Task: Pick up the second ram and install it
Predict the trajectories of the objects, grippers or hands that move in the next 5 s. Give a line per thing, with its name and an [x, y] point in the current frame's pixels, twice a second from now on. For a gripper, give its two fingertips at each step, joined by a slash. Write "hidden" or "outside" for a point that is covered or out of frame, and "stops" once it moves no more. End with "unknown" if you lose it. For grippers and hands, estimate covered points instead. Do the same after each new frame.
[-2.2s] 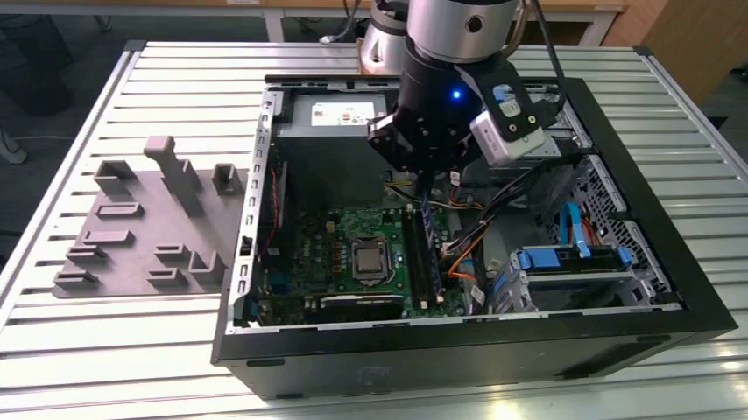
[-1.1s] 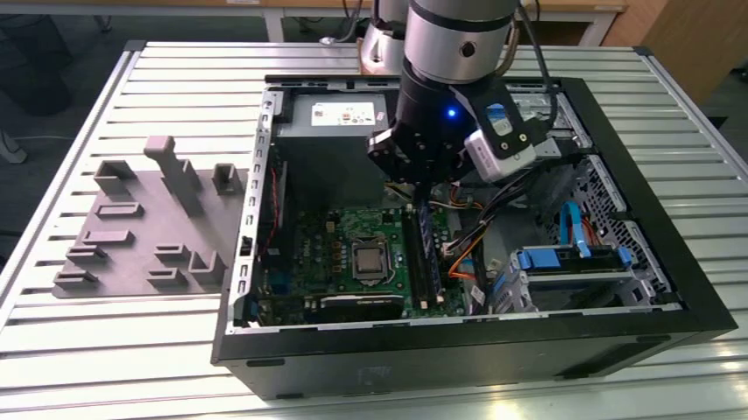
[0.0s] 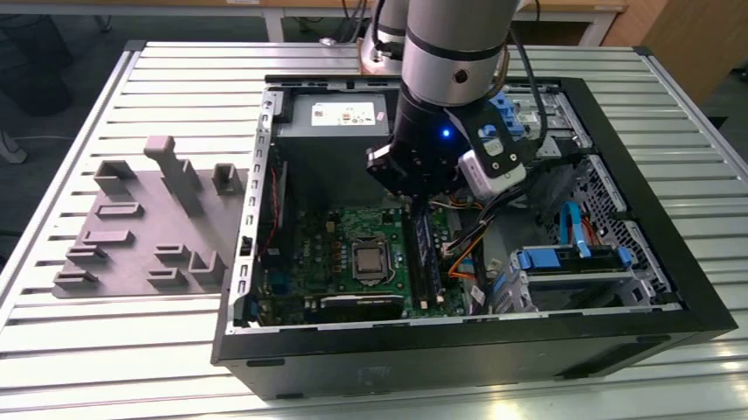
RAM stick: [422, 234] [421, 236] [420, 238] [420, 239] [420, 240] [419, 242] [419, 245] [419, 247] stops
gripper: [416, 211]/[412, 211] [415, 215]/[411, 215] [414, 219]/[410, 220] [413, 220]/[410, 220] [413, 221]/[410, 221] [414, 228]/[410, 228] [414, 231]/[410, 232] [414, 232]/[411, 232] [413, 234]/[410, 234] stops

